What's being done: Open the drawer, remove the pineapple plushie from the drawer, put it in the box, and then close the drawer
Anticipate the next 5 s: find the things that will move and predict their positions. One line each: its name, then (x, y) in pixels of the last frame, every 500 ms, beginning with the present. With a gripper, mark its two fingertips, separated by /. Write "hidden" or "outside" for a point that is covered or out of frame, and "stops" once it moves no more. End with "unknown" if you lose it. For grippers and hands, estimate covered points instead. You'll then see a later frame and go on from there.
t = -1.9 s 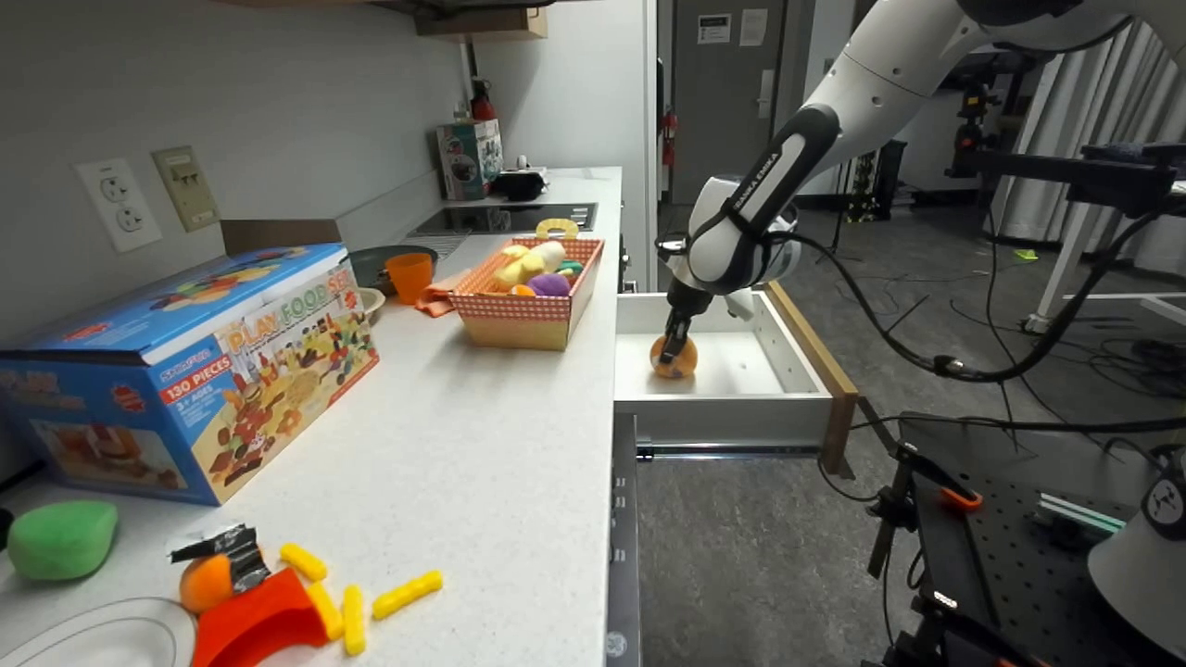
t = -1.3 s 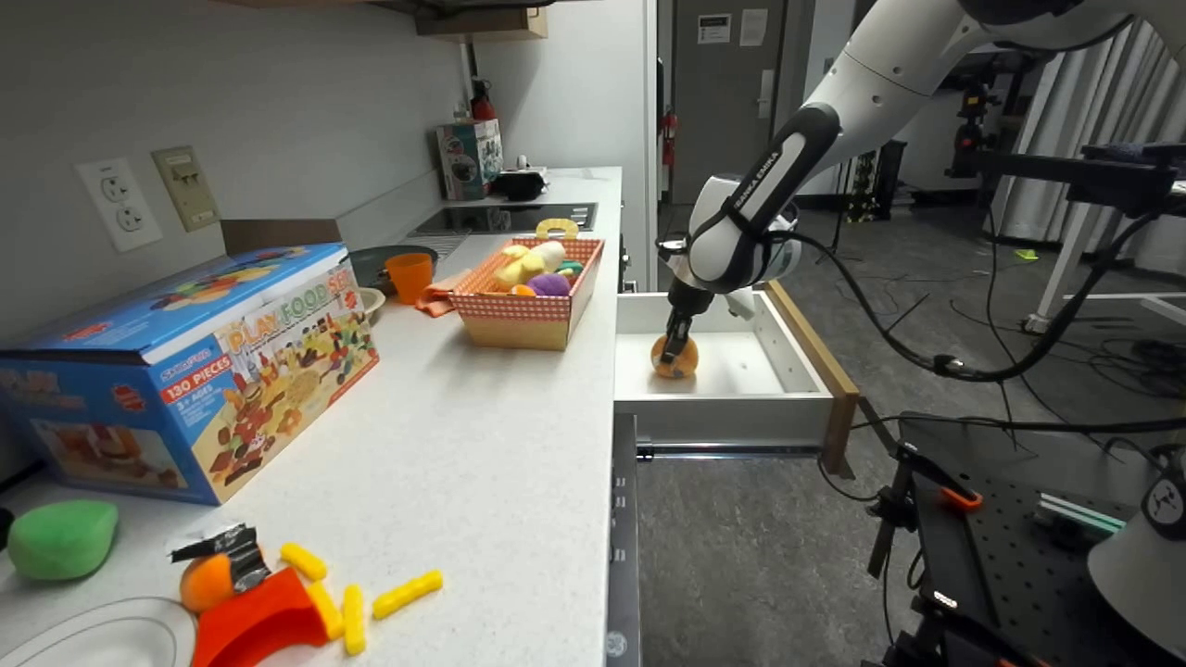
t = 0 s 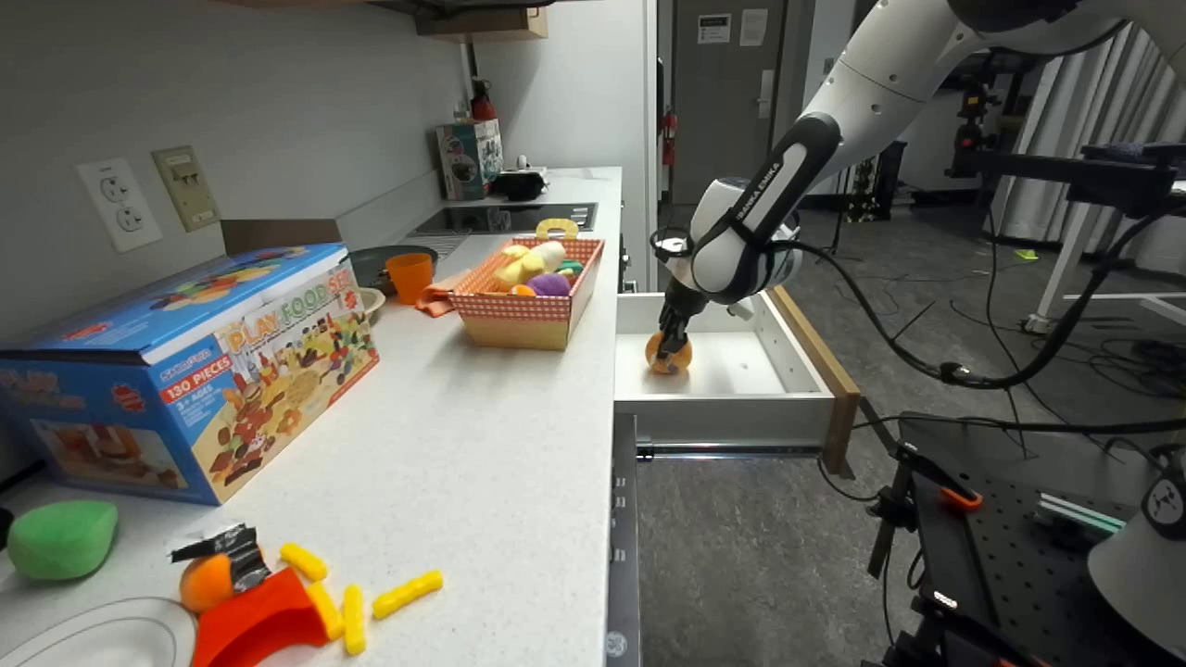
orange pineapple plushie: (669, 354) (671, 357) (677, 352) (688, 287) (619, 207) (547, 184) (538, 221) (530, 259) (526, 276) stops
gripper: (659, 349)/(659, 355) (658, 350)/(660, 356) (667, 355)/(672, 360) (684, 287)/(692, 291) (610, 197)/(615, 205) (526, 170)/(528, 179) (505, 176)/(509, 202) (512, 154)/(514, 199) (592, 194)/(599, 237) (711, 214)/(731, 249) (738, 230)/(766, 259)

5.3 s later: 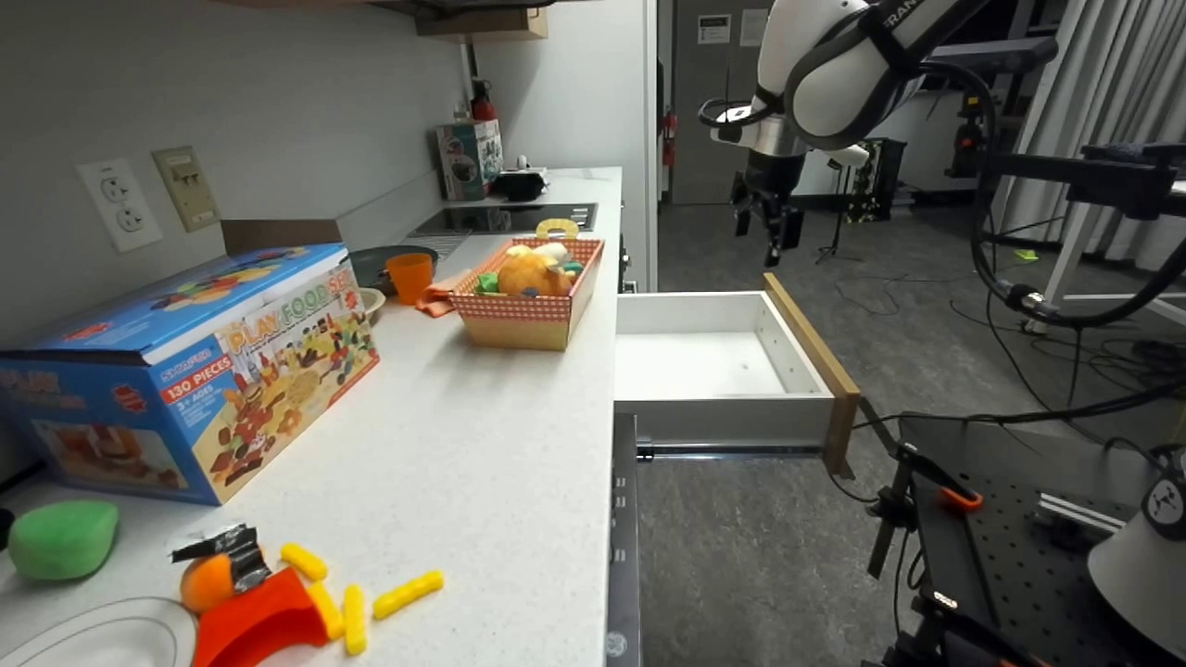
white drawer with wooden front: (725, 365) (725, 365) (725, 365) (715, 365) (701, 365) (660, 365) (620, 365) (593, 365) (593, 365) (589, 365) (570, 365)
gripper: (741, 234)/(769, 262) (767, 275)/(793, 302) (808, 296)/(830, 320) (822, 320)/(843, 343) (785, 333)/(801, 357) (711, 320)/(726, 349) (632, 300)/(647, 331) (663, 299)/(679, 329) (699, 313)/(717, 340) (676, 326)/(691, 353) (661, 327)/(671, 354)

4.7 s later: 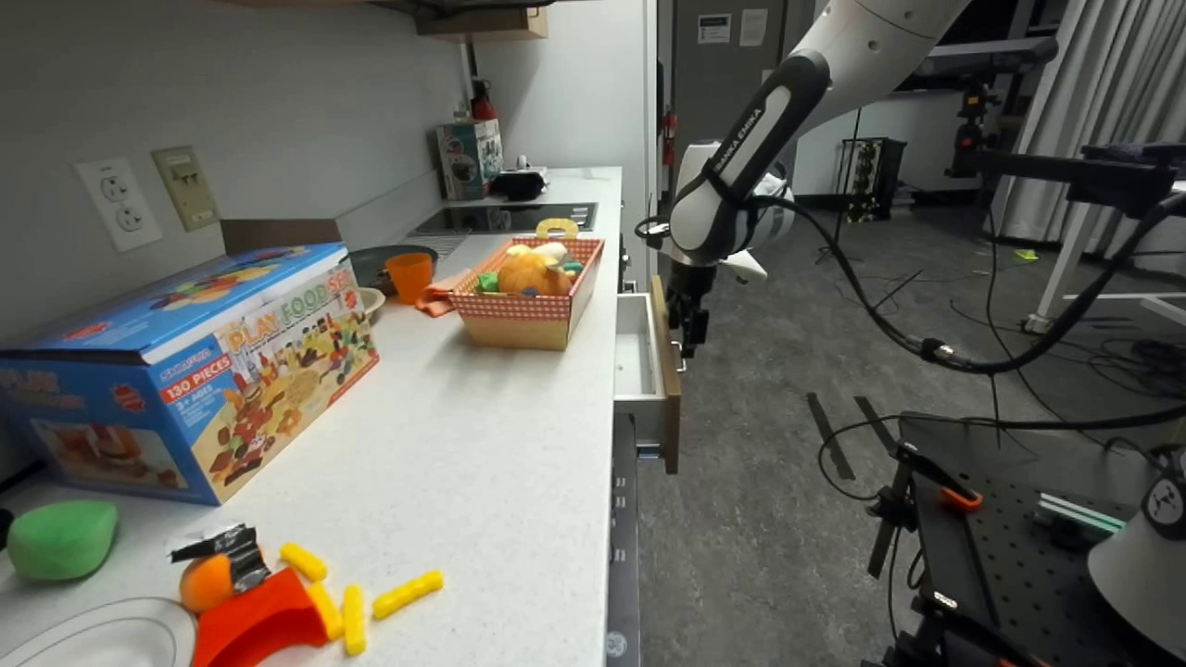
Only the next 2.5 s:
white drawer with wooden front: (586, 365) (556, 365) (541, 365) stops
gripper: (672, 328)/(686, 355) (645, 324)/(652, 351) (622, 316)/(626, 345) (659, 302)/(666, 336) (697, 250)/(706, 294) (698, 223)/(708, 269)

